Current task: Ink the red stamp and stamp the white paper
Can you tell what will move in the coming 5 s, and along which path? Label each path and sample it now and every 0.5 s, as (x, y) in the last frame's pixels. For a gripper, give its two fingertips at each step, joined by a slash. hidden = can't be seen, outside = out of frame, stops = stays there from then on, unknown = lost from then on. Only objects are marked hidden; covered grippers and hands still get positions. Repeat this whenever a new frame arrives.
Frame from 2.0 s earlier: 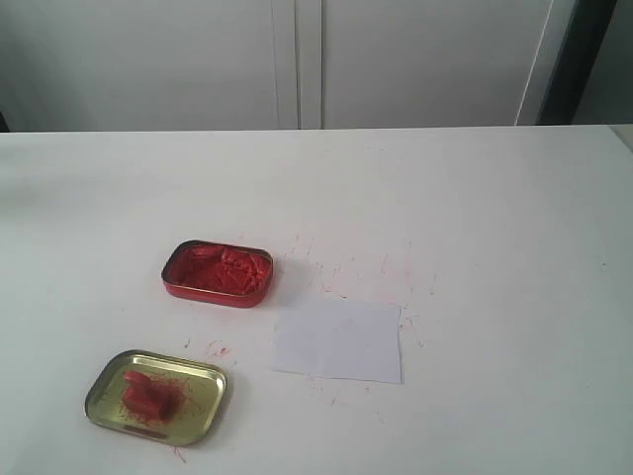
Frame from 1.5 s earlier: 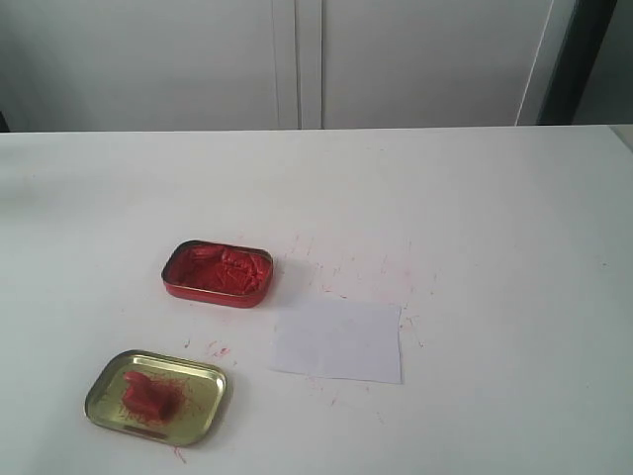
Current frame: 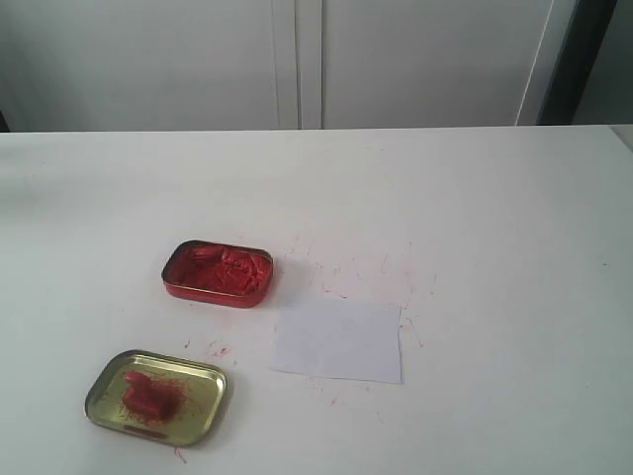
robot's left gripper: outside outside outside (62, 282)/(66, 284) (112, 311)/(114, 313) (139, 333)/(139, 336) (145, 339)/(144, 343) (164, 333)/(163, 337) (164, 329)/(149, 367) stops

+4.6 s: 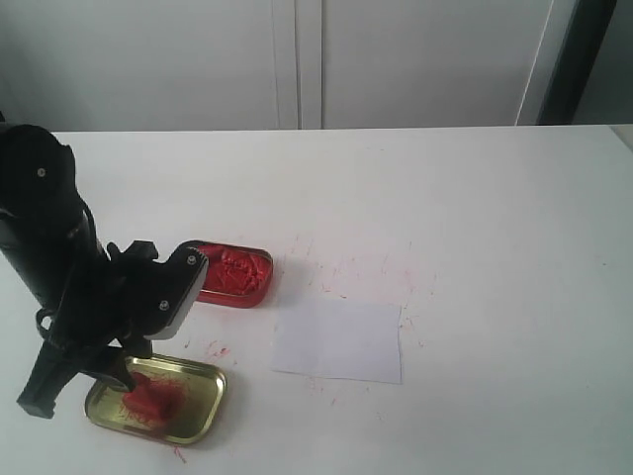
red stamp: (148, 395) (148, 395) (148, 395) (148, 395) (150, 395) (156, 374) (163, 338) (171, 301) (194, 272) (217, 253) (220, 252)
robot's left gripper: (159, 330)/(145, 371) (161, 331)/(147, 371) (164, 342)/(150, 381) (165, 352)/(151, 391) (162, 361)/(155, 381) (161, 351)/(155, 371) (160, 343)/(155, 362) (174, 282)/(176, 300) (201, 251)/(204, 267) (225, 230)/(229, 243) (228, 227)/(233, 238)

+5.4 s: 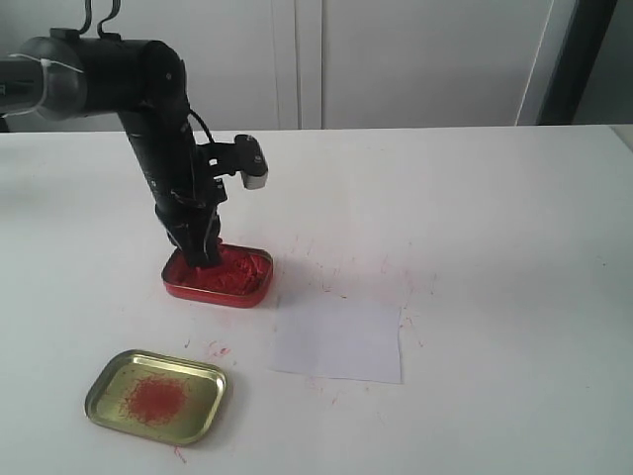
red ink tin: (218, 273) (218, 273) (218, 273) (218, 273) (218, 273) (218, 273) (218, 273) (218, 273) (210, 276) (204, 273) (208, 263)
robot's left gripper: (221, 240)/(226, 251) (222, 250)/(227, 261) (229, 248)/(234, 259) (228, 258)/(233, 269) (223, 261)/(228, 272) (224, 263)/(228, 274) (223, 264)/(227, 275) (223, 256)/(228, 267) (218, 252)/(223, 262) (214, 248)/(219, 259) (224, 237)/(229, 248)

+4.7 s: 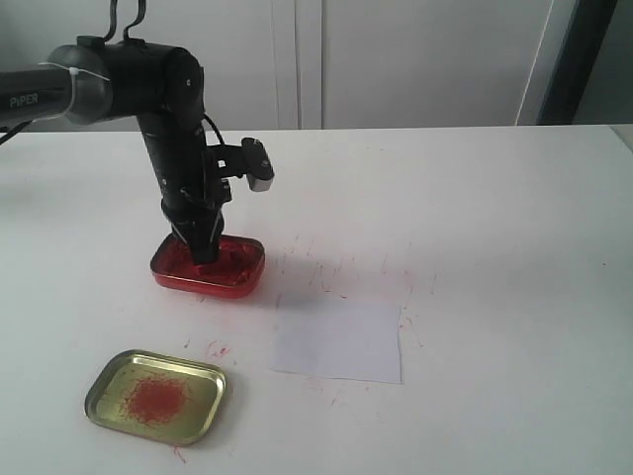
red stamp: (209, 257) (209, 255) (210, 258) (214, 259) (216, 259) (213, 259) (207, 255) (207, 256) (208, 257) (207, 246) (216, 241)
robot's left gripper: (220, 238)/(225, 249) (222, 235)/(228, 246) (220, 238)/(226, 249) (222, 238)/(229, 249) (226, 235)/(232, 247) (224, 239)/(230, 250) (218, 236)/(224, 248) (224, 237)/(230, 249) (219, 242)/(225, 254) (213, 227)/(219, 239) (225, 219)/(232, 231)

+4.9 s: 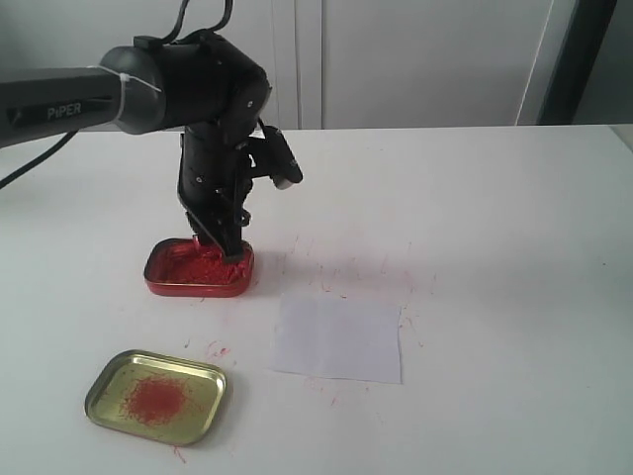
red stamp: (211, 238) (236, 252) (281, 263) (293, 287) (306, 311) (315, 330) stops
robot's left gripper: (220, 218)/(226, 230) (248, 233)/(255, 245) (290, 238)/(298, 250) (338, 267)/(345, 280) (336, 301)/(342, 314) (327, 305)/(332, 319) (327, 318)/(332, 331) (326, 322)/(331, 336) (326, 323)/(331, 336) (325, 318)/(331, 331) (328, 310)/(333, 324)

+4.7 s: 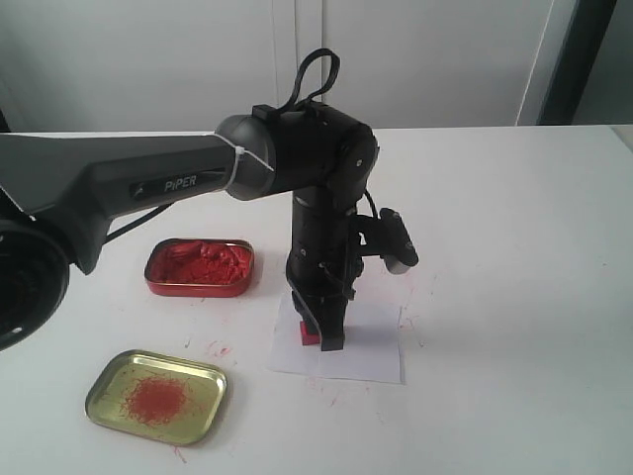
red stamp: (315, 329) (316, 326) (317, 323) (317, 320) (317, 317) (318, 314) (318, 319) (318, 322) (317, 316) (321, 309) (302, 293)
white paper: (338, 339) (339, 336) (340, 332) (341, 329) (340, 326) (339, 325) (339, 330) stops
robot's left gripper: (326, 316)/(331, 329) (328, 309)/(334, 323) (329, 307)/(335, 320) (332, 297)/(338, 310) (329, 293)/(335, 306) (334, 292)/(339, 307) (331, 302)/(336, 316) (339, 304)/(343, 320) (334, 302)/(337, 318) (340, 289)/(347, 305) (309, 273)/(319, 284)

